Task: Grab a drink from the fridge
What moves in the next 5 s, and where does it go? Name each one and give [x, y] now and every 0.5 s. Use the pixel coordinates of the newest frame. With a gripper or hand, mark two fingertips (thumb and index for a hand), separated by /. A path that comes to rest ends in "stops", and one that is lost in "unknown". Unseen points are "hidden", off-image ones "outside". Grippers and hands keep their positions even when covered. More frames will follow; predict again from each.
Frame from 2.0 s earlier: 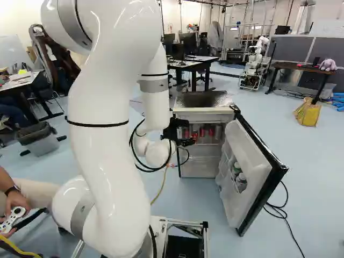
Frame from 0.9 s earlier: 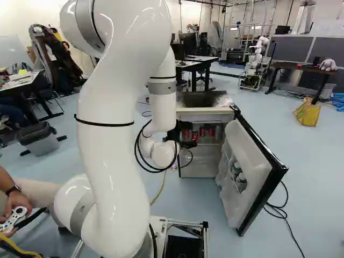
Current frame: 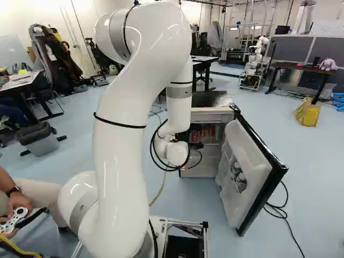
robot gripper: [180, 141]/[202, 141] [184, 143]/[205, 144] [189, 145]/[209, 145] [193, 145]/[212, 146] [196, 144]/[214, 145] [197, 143]/[214, 144] [196, 143]/[214, 144] [196, 143]/[213, 144] [195, 143]/[212, 144] stops
hand on the left: [8, 219]/[18, 230] [8, 219]/[19, 229] [9, 219]/[19, 229] [12, 218]/[23, 228] [22, 214]/[32, 223] [29, 210]/[40, 219] stops
hand on the right: [10, 216]/[30, 213] [10, 216]/[31, 213] [11, 216]/[31, 213] [15, 215]/[34, 212] [25, 208]/[41, 210] [33, 205]/[48, 206] [35, 204]/[49, 204] stops

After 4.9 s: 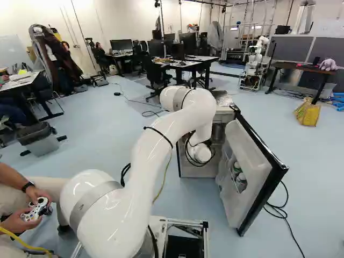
robot gripper: [193, 144]/[210, 144] [193, 143]/[210, 144] [192, 142]/[209, 143] [191, 141]/[208, 142] [190, 140]/[206, 141] [189, 139]/[205, 139] [189, 138]/[204, 138] [191, 138]/[202, 138] stops
hand on the left: [30, 210]/[41, 218] [30, 210]/[42, 218] [30, 210]/[41, 219] [30, 210]/[41, 219] [30, 210]/[41, 219] [30, 210]/[41, 219] [29, 212]/[41, 219] [28, 216]/[41, 218] [28, 215]/[41, 218] stops

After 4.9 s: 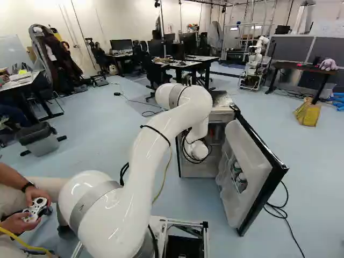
robot gripper: [192, 139]/[200, 139] [193, 138]/[200, 139] [193, 138]/[200, 139] [193, 137]/[200, 138] [192, 136]/[200, 136] [192, 134]/[200, 134] [191, 131]/[199, 132] [190, 128]/[199, 129] [189, 124]/[198, 125] [188, 120]/[197, 120] [187, 115]/[197, 115]
hand on the left: [30, 214]/[41, 219] [30, 213]/[41, 219] [30, 210]/[40, 219] [29, 210]/[40, 220] [28, 210]/[39, 220] stops

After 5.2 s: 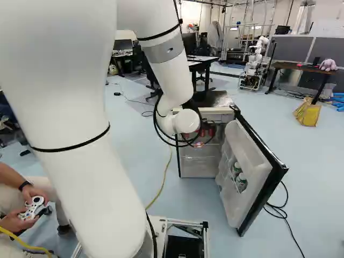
robot gripper: [187, 113]/[197, 113] [187, 109]/[197, 110] [187, 106]/[197, 107] [187, 102]/[197, 103] [188, 100]/[197, 100] [189, 97]/[198, 98] [190, 97]/[199, 97] [191, 96]/[200, 97] stops
hand on the right: [29, 203]/[46, 204] [29, 203]/[46, 204] [29, 203]/[46, 204] [30, 203]/[46, 204] [30, 203]/[46, 203] [31, 203]/[47, 203] [33, 202]/[47, 203] [35, 201]/[47, 203] [37, 200]/[47, 203] [35, 201]/[48, 203] [30, 203]/[47, 203]

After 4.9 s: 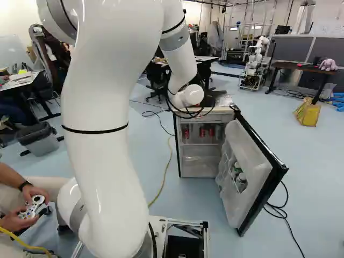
robot gripper: [192, 98]/[201, 99] [193, 98]/[202, 98] [194, 96]/[202, 97] [195, 94]/[203, 95] [196, 94]/[204, 95] [197, 96]/[205, 96] [196, 97]/[207, 97] [193, 96]/[211, 97] [189, 97]/[213, 98] [188, 99]/[214, 100] [193, 102]/[220, 103]
hand on the left: [26, 207]/[38, 216] [26, 208]/[39, 216] [26, 208]/[39, 216] [25, 208]/[40, 216] [25, 211]/[40, 216] [26, 214]/[40, 216] [26, 217]/[40, 216] [26, 217]/[40, 216] [26, 217]/[40, 216] [26, 213]/[40, 216] [27, 208]/[39, 216]

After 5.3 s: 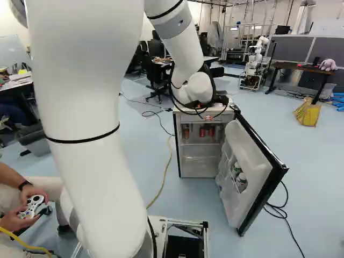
robot gripper: [198, 104]/[225, 105] [205, 106]/[234, 108] [216, 108]/[248, 110] [228, 109]/[262, 114] [242, 113]/[278, 121] [252, 120]/[288, 131] [258, 125]/[291, 141] [263, 127]/[295, 145] [269, 129]/[300, 147] [271, 132]/[302, 150] [269, 138]/[298, 156]

